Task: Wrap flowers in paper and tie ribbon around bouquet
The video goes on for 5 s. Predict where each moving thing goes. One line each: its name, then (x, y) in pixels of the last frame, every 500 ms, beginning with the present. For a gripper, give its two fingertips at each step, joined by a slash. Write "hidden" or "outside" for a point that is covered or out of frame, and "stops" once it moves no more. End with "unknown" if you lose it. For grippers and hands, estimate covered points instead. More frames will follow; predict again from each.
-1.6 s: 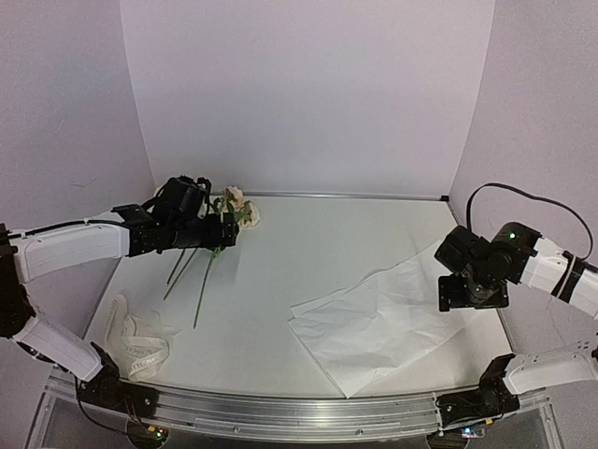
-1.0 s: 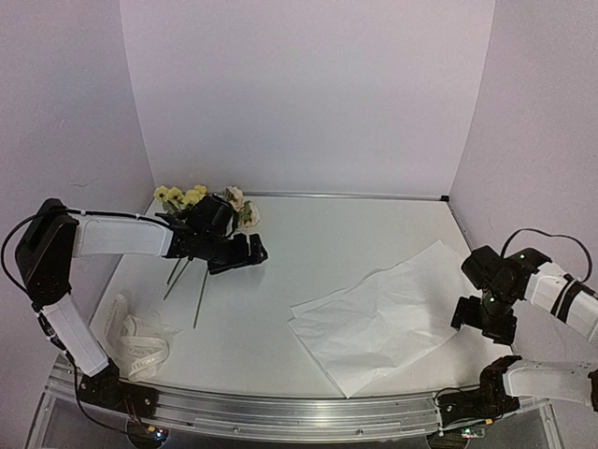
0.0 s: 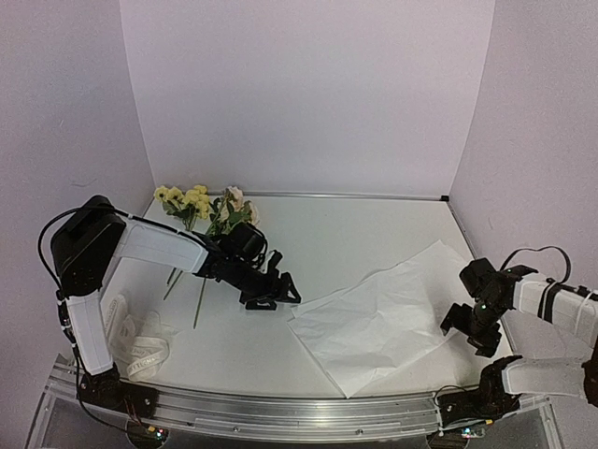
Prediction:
white wrapping paper: (385, 316) (372, 303) (359, 288) (351, 277) (348, 275) (332, 265) (311, 253) (313, 262) (319, 267) (332, 270) (338, 277)
robot's left gripper: (275, 307)/(299, 300) (268, 310)/(294, 305) (247, 308)/(270, 290) (261, 297)/(273, 277) (267, 296)/(275, 282) (270, 269)/(270, 268) (295, 246)/(295, 246) (331, 322)/(331, 323) (344, 335)/(344, 335) (345, 339)/(345, 339) (345, 350)/(345, 353)
robot's right gripper: (446, 333)/(477, 352) (430, 328)/(458, 346) (396, 295)/(420, 312) (378, 283)/(402, 299) (377, 282)/(401, 299) (371, 278)/(397, 294) (349, 249)/(375, 271) (379, 240)/(403, 266) (372, 228)/(402, 247) (392, 233)/(427, 247) (436, 269)/(474, 278)

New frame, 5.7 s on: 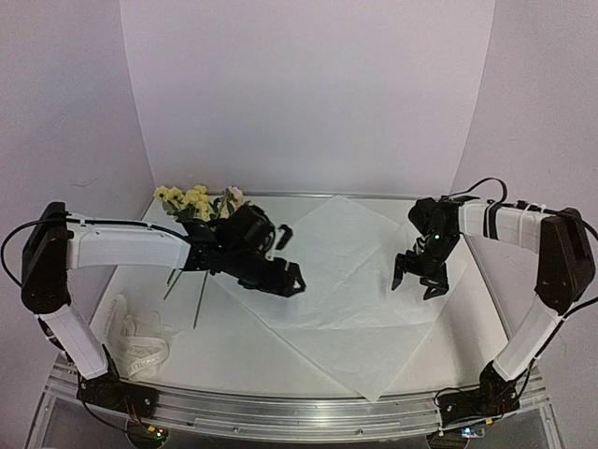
white wrapping paper: (342, 291) (342, 291) (342, 291) (342, 291) (329, 292) (311, 290) (315, 297) (318, 302) stops
long-stemmed pink rose: (224, 249) (224, 249) (224, 249) (224, 249) (223, 249) (217, 252) (217, 252) (217, 252) (217, 252) (216, 251) (212, 248)
robot's left gripper: (276, 285)/(304, 289) (224, 300)/(248, 281) (238, 313)/(254, 290) (255, 310)/(261, 300) (239, 303)/(239, 303) (214, 303)/(215, 303) (212, 313)/(218, 308) (186, 275)/(210, 258) (183, 235)/(214, 233) (187, 247)/(218, 253) (180, 246)/(206, 252)
robot's right gripper: (393, 288)/(424, 297) (388, 295)/(418, 304) (388, 295)/(418, 304) (386, 292)/(415, 300) (363, 280)/(385, 290) (347, 278)/(368, 288) (369, 296)/(393, 305) (365, 286)/(391, 296) (354, 272)/(387, 284) (359, 277)/(393, 287) (362, 277)/(396, 288)

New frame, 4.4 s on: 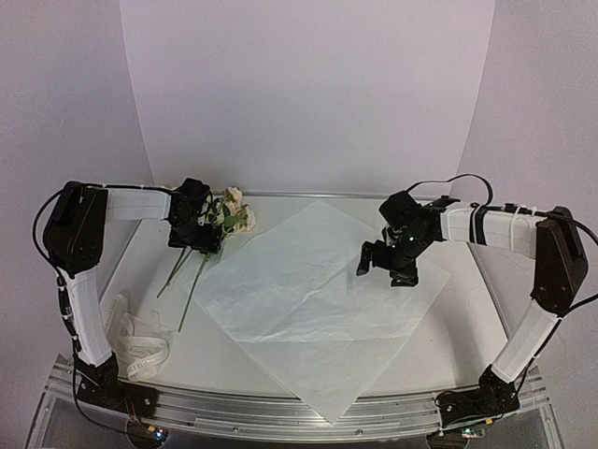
long-stemmed pink rose: (217, 252) (213, 249) (207, 245) (197, 240) (202, 237) (251, 243) (300, 250) (334, 257) (342, 264) stops
shorter pink rose: (207, 231) (206, 230) (205, 228) (200, 223) (203, 224) (249, 229) (295, 235) (324, 241) stops
robot's left gripper: (186, 245)/(217, 250) (180, 247)/(210, 254) (179, 246)/(206, 251) (190, 245)/(194, 245) (187, 232)/(189, 231) (262, 195)/(264, 194) (311, 236)/(313, 235) (320, 254)/(333, 249) (300, 243)/(324, 237) (201, 219)/(224, 216) (185, 229)/(204, 228)
robot's right gripper: (358, 273)/(392, 284) (360, 277)/(394, 287) (363, 277)/(397, 288) (364, 279)/(398, 290) (365, 279)/(399, 290) (376, 272)/(410, 284) (396, 284)/(430, 297) (398, 286)/(431, 300) stops

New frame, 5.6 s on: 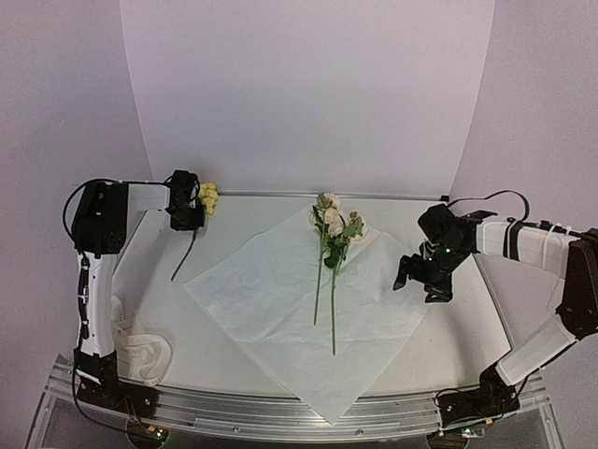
yellow flower bunch: (193, 217) (208, 178) (229, 184) (252, 202) (261, 209) (262, 209) (260, 213) (262, 215) (264, 217) (274, 223) (293, 230)
long-stemmed pink rose: (342, 264) (342, 264) (342, 264) (342, 264) (342, 264) (343, 264) (347, 256) (345, 251) (343, 245) stops
robot's left gripper: (196, 226)/(197, 226) (206, 179)/(208, 178) (261, 210)/(262, 209) (266, 213)/(267, 213) (266, 213)/(267, 212) (267, 213)/(268, 212) (266, 217)/(267, 217) (268, 218)/(269, 218) (270, 221)/(271, 221) (277, 228)/(278, 228) (301, 237)/(302, 237)
robot's right gripper: (395, 288)/(426, 300) (380, 277)/(409, 288) (341, 259)/(365, 268) (334, 256)/(349, 263) (337, 258)/(341, 260) (339, 258)/(340, 258) (345, 245)/(345, 246) (341, 229)/(341, 229) (342, 237)/(343, 237) (336, 235)/(348, 242) (347, 229)/(374, 243)

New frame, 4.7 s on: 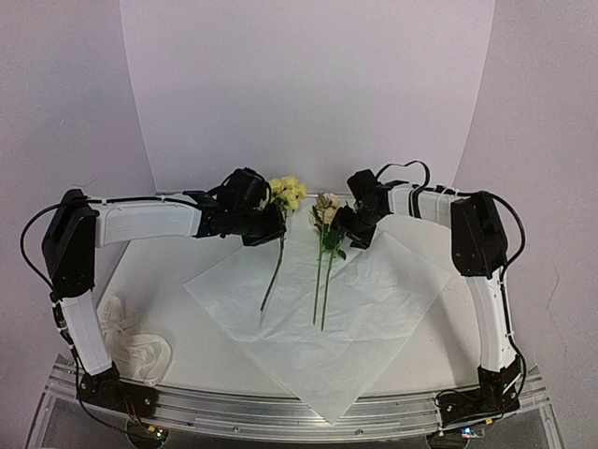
yellow flower bunch: (278, 225) (306, 235) (305, 238) stops
robot's left gripper: (283, 231)/(284, 231) (313, 239)/(314, 239) (316, 245)/(318, 244) (313, 248)/(322, 246) (297, 258)/(319, 253) (248, 244)/(272, 235) (233, 258)/(256, 249) (232, 261)/(254, 253) (231, 260)/(253, 252) (230, 259)/(250, 251) (227, 256)/(246, 249)
robot's right gripper: (331, 232)/(351, 244) (371, 226)/(400, 242) (393, 251)/(423, 265) (394, 256)/(425, 269) (390, 281)/(422, 283) (376, 371)/(389, 336) (360, 408)/(353, 368) (343, 422)/(338, 384) (332, 421)/(329, 391) (325, 399)/(325, 398) (319, 335)/(319, 335)

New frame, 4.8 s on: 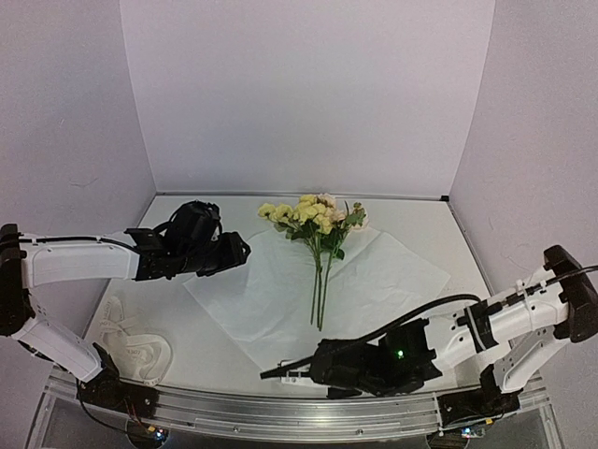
white wrapping paper: (318, 297) (318, 292) (318, 286) (318, 281) stops
robot's left gripper: (228, 257)/(248, 250) (229, 249)/(247, 242) (244, 267)/(260, 263) (261, 290)/(275, 287) (272, 305)/(283, 304) (267, 321)/(278, 321) (263, 330)/(273, 330) stops
robot's right gripper: (320, 362)/(320, 362) (311, 293)/(311, 293) (312, 278)/(312, 278) (323, 274)/(323, 274) (322, 270)/(322, 270) (321, 268)/(321, 268) (322, 268)/(322, 267) (316, 278)/(336, 254) (347, 293)/(353, 291) (338, 326)/(342, 327) (338, 330)/(341, 331)

